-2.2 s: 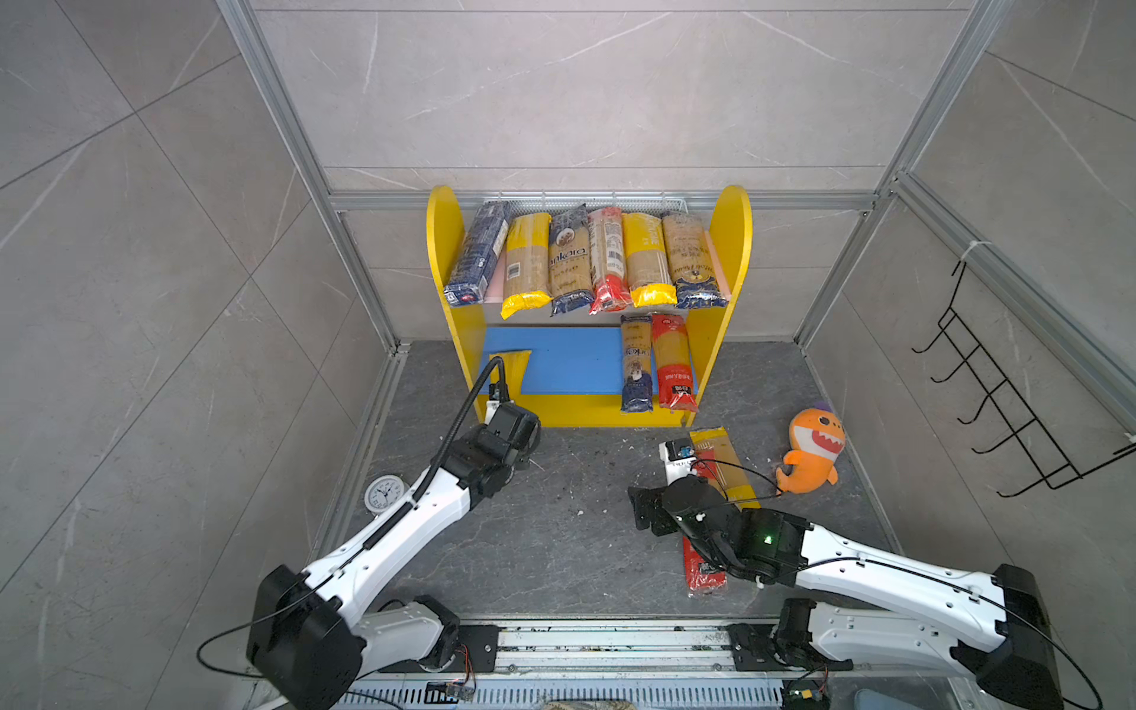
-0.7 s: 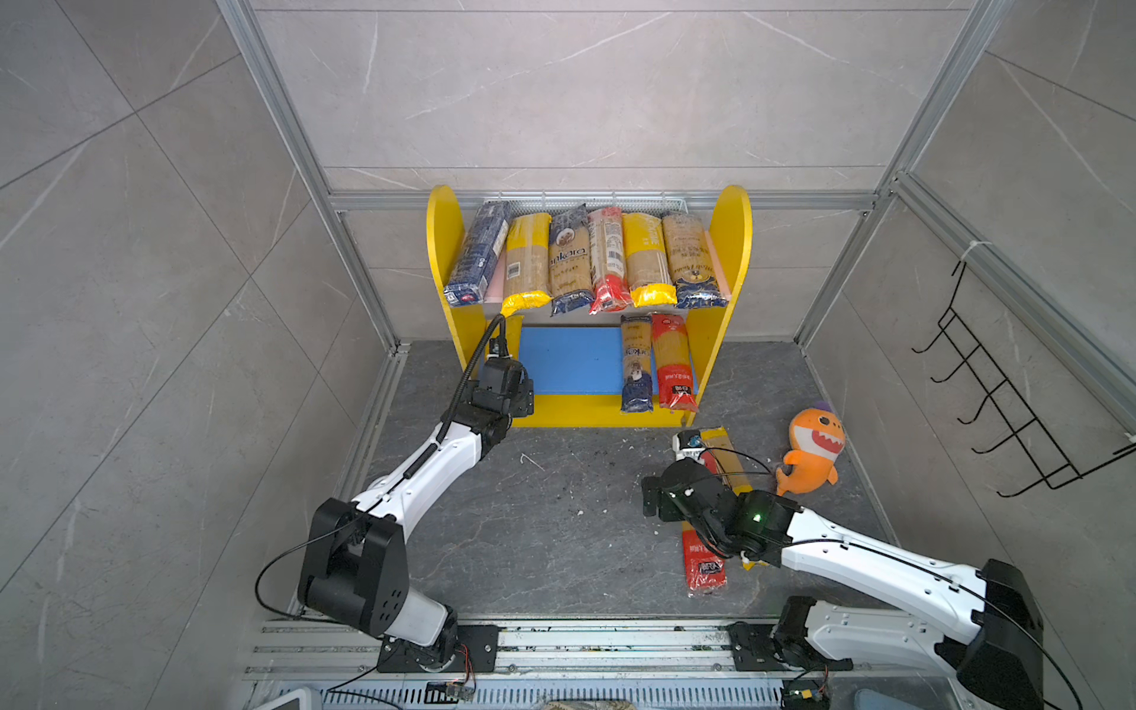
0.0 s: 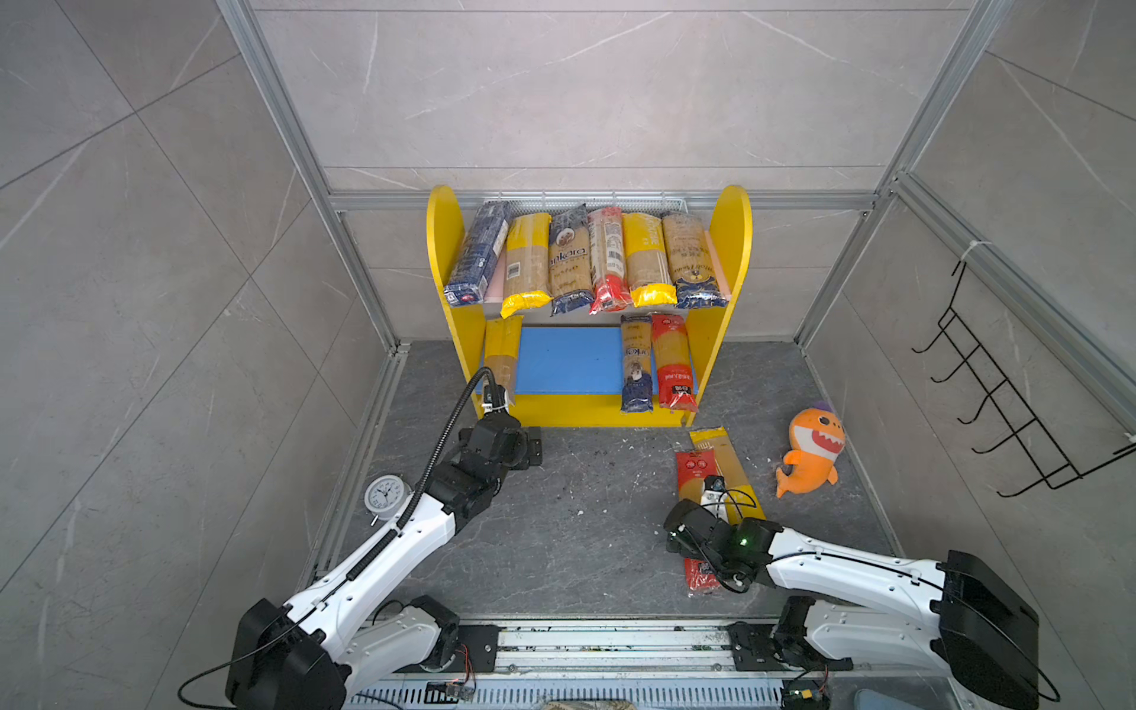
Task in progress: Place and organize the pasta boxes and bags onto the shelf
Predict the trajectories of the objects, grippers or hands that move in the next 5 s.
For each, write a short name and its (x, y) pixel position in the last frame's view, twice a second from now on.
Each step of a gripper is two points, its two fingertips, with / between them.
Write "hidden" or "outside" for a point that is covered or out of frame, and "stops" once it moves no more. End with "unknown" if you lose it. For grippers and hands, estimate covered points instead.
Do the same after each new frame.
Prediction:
red spaghetti bag: (701, 520) (699, 520) (683, 511) (672, 505) (669, 501) (660, 520) (627, 526) (597, 500) (588, 431) (592, 372) (599, 361)
robot's left gripper: (486, 430)/(533, 428) (473, 461)/(520, 457) (465, 471)/(513, 465) (465, 476)/(513, 469) (464, 477)/(512, 470) (456, 482)/(504, 474) (448, 488)/(496, 478) (445, 484)/(494, 473) (448, 475)/(497, 465) stops
robot's right gripper: (674, 527)/(721, 534) (676, 536)/(722, 544) (645, 529)/(691, 531) (641, 527)/(686, 529) (656, 522)/(673, 525) (656, 545)/(671, 545) (630, 563)/(642, 559) (603, 538)/(614, 532) (599, 463)/(611, 458) (584, 390)/(595, 388) (592, 375)/(612, 374)

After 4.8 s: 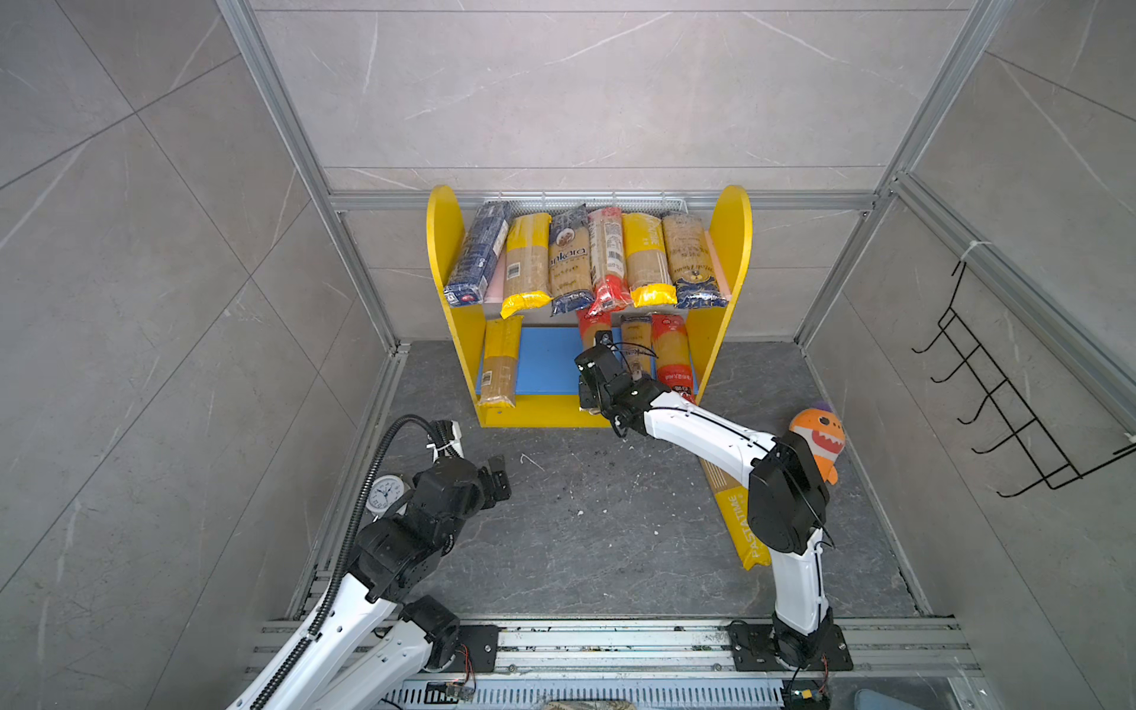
yellow spaghetti bag: (735, 497) (735, 497) (735, 497) (735, 497) (735, 497) (725, 494) (683, 483) (682, 484) (680, 485) stops
robot's left gripper: (450, 467)/(500, 457) (447, 468)/(497, 458) (447, 474)/(496, 463) (481, 478)/(526, 470) (502, 477)/(548, 472) (498, 475)/(544, 469) (487, 478)/(533, 471) (483, 482)/(529, 476) (474, 484)/(521, 479) stops
robot's right gripper: (593, 378)/(603, 377) (580, 374)/(619, 372) (613, 418)/(656, 414) (690, 489)/(737, 496) (716, 484)/(760, 504) (704, 483)/(745, 502) (638, 490)/(680, 499) (643, 505)/(687, 516) (635, 499)/(678, 514) (636, 498)/(674, 513) (653, 507)/(664, 511)

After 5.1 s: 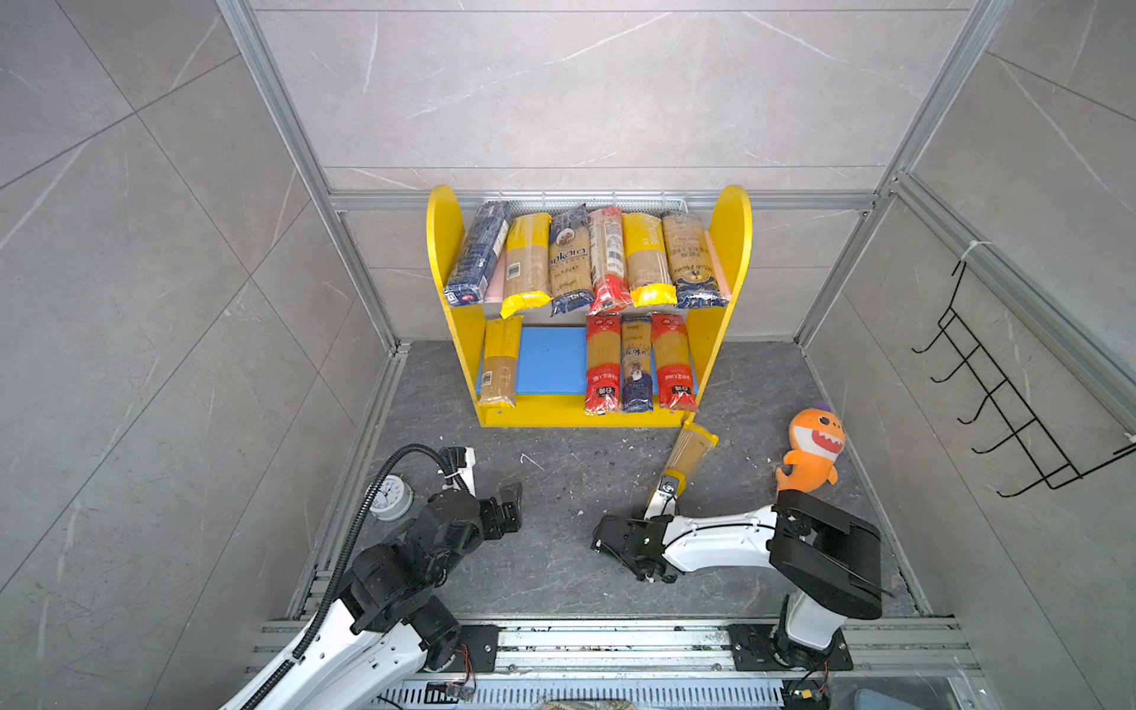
yellow spaghetti bag: (671, 481) (640, 518) (600, 539) (577, 511) (565, 448) (558, 389) (550, 367) stops
robot's left gripper: (472, 489)/(519, 486) (470, 492)/(517, 487) (455, 498)/(502, 491) (447, 496)/(495, 487) (445, 485)/(495, 478) (455, 476)/(506, 470) (450, 474)/(502, 469) (447, 475)/(498, 469) (451, 479)/(501, 474) (453, 477)/(503, 470) (420, 467)/(466, 454)
robot's right gripper: (651, 513)/(662, 516) (635, 562)/(648, 561) (609, 585)/(621, 579) (589, 569)/(601, 562) (575, 497)/(587, 490) (557, 421)/(568, 417) (542, 389)/(555, 387) (526, 390)/(570, 383) (583, 460)/(629, 447) (698, 471)/(751, 472) (762, 458)/(815, 478)

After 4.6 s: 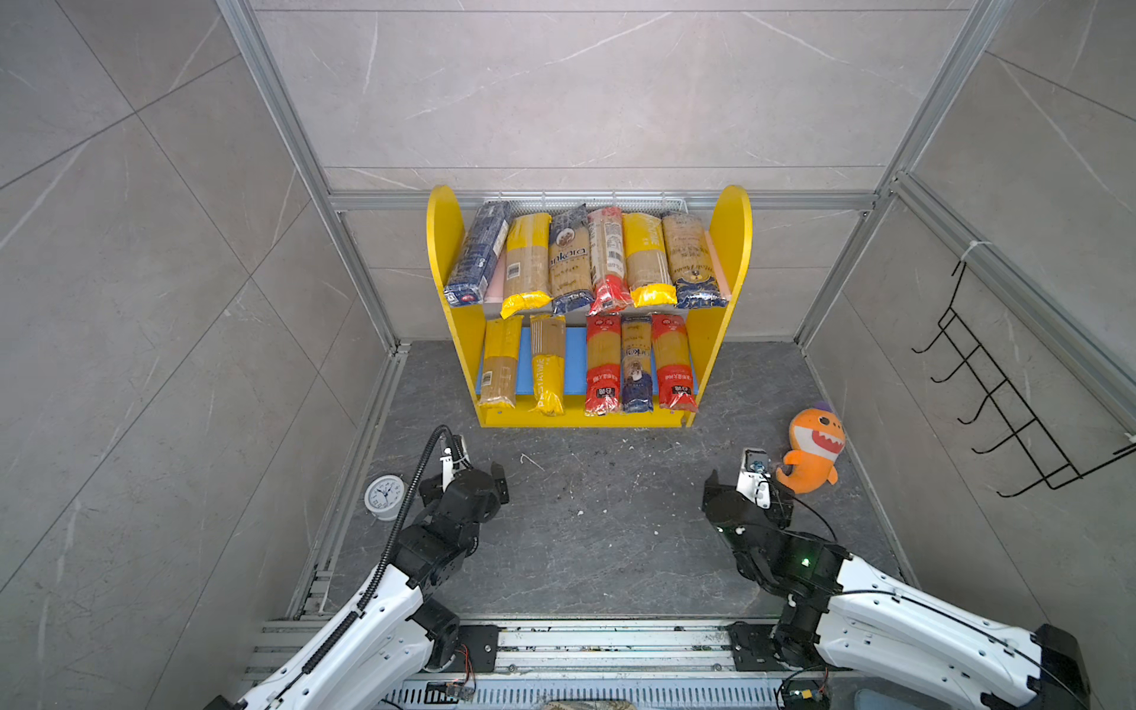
robot's left gripper: (443, 473)/(492, 463) (418, 464)/(465, 451) (415, 459)/(459, 447) (416, 455)/(459, 446) (415, 443)/(458, 435) (417, 445)/(460, 438) (432, 442)/(473, 440) stops
robot's right gripper: (714, 472)/(768, 477) (765, 454)/(816, 475) (759, 450)/(806, 470) (738, 438)/(783, 448) (723, 435)/(765, 438) stops

